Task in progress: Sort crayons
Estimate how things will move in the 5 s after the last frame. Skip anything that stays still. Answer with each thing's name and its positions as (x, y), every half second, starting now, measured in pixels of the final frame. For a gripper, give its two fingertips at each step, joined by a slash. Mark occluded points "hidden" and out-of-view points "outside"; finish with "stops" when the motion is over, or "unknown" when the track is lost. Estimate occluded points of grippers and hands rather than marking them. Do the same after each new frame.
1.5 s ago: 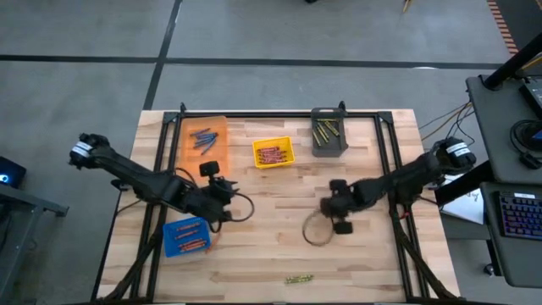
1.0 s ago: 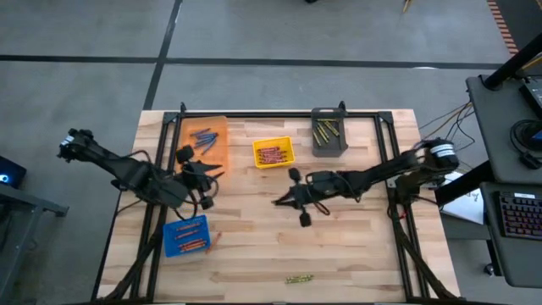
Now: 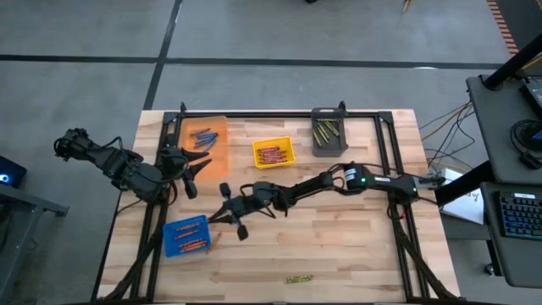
orange crayon: (209, 221) (202, 226) (194, 232) (189, 235) stops
robot's left gripper: (209, 154)/(211, 159) (209, 154)/(211, 159) (209, 155)/(212, 159) (209, 155)/(212, 159) (213, 159)/(215, 164) (229, 181)/(230, 185) (237, 192)/(238, 197) (242, 191)/(243, 196) (241, 179)/(243, 184) (241, 200)/(243, 204) (232, 213)/(235, 216)
robot's right gripper: (209, 219)/(209, 219) (201, 226)/(201, 226) (201, 228)/(200, 226) (202, 229)/(199, 223) (232, 224)/(230, 220) (282, 223)/(280, 219) (308, 211)/(307, 208) (291, 179)/(291, 177) (289, 150)/(290, 148) stops

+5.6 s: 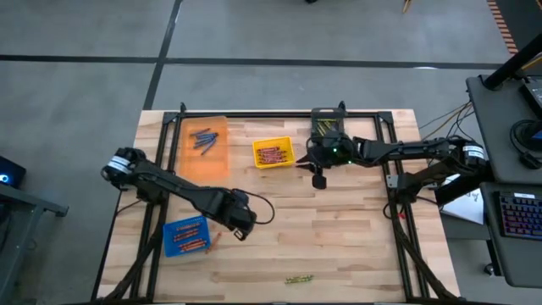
orange crayon: (214, 242) (214, 242) (214, 242) (214, 242) (214, 242) (214, 242) (216, 241) (224, 236) (231, 230) hidden hidden
robot's left gripper: (232, 216)/(235, 219) (230, 224)/(232, 227) (225, 229)/(228, 232) (221, 230)/(226, 235) (217, 230)/(222, 236) (217, 230)/(221, 235) (218, 231)/(222, 236) (231, 229)/(231, 229) (241, 223)/(241, 223) (223, 233)/(223, 233) (206, 237)/(206, 237)
robot's right gripper: (296, 165)/(296, 162) (299, 172)/(299, 169) stops

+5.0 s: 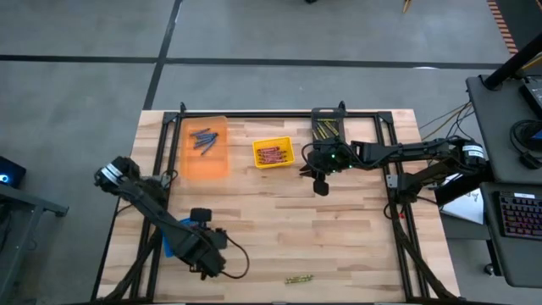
robot's left gripper: (206, 237)/(206, 237) (200, 235)/(200, 235) (198, 232)/(198, 233) (199, 231)/(199, 236) (214, 226)/(214, 232) (235, 215)/(237, 221) (246, 220)/(249, 226) (245, 216)/(248, 222) (246, 217)/(249, 223) (249, 221)/(252, 227) (250, 222)/(253, 227)
robot's right gripper: (300, 174)/(300, 172) (298, 172)/(298, 170) (298, 172)/(298, 170) (298, 177)/(298, 175) (299, 193)/(299, 190) (308, 225)/(308, 222) (335, 241)/(335, 238) (320, 256)/(320, 253) (303, 279)/(302, 276) (295, 284)/(294, 281) (298, 278)/(297, 276)

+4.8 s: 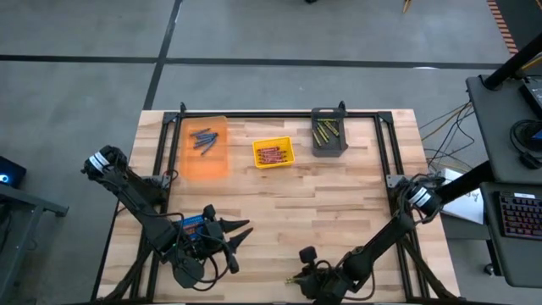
green crayon: (300, 277) (300, 277) (300, 277) (300, 277) (300, 277) (300, 276) (299, 274) (298, 271) (296, 258) (293, 236) (289, 213)
robot's right gripper: (295, 281)/(294, 279) (299, 263)/(298, 261) (296, 274)/(296, 272) (299, 281)/(297, 275) (299, 279)/(297, 271) (299, 279)/(297, 270) (297, 276)/(296, 268) (296, 271)/(295, 268) (295, 269)/(295, 269) (291, 255)/(291, 255) (284, 219)/(284, 219)

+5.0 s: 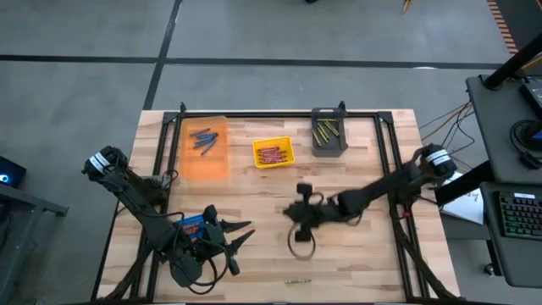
green crayon: (289, 212) hidden hidden hidden (320, 128) (323, 129) stops
robot's right gripper: (284, 215)/(284, 215) (287, 159)/(287, 159) (298, 130)/(298, 130) (314, 116)/(314, 116) (321, 122)/(322, 122) (323, 123)/(323, 123) (326, 128)/(326, 128) (326, 130)/(327, 128) (325, 129)/(328, 126) (325, 133)/(327, 131) (320, 182)/(321, 178)

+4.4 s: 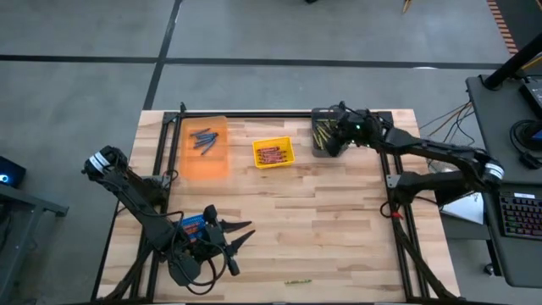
green crayon: (298, 282) (298, 282) (298, 282) (298, 282) (298, 282) (298, 282) (298, 282) (298, 282) (298, 280) (298, 277) (294, 261)
robot's left gripper: (251, 222)/(254, 229) (257, 229)/(260, 235) (268, 242)/(270, 248) (269, 243)/(271, 249) (269, 243)/(271, 249) (269, 243)/(271, 249) stops
robot's right gripper: (326, 130)/(329, 127) (321, 170)/(321, 166) (326, 226)/(326, 222) (323, 267)/(321, 263) (308, 282)/(306, 278) (299, 280)/(297, 275) (299, 287)/(296, 277) (298, 283)/(297, 276) (297, 279)/(297, 278) (296, 278)/(296, 278) (293, 266)/(293, 266)

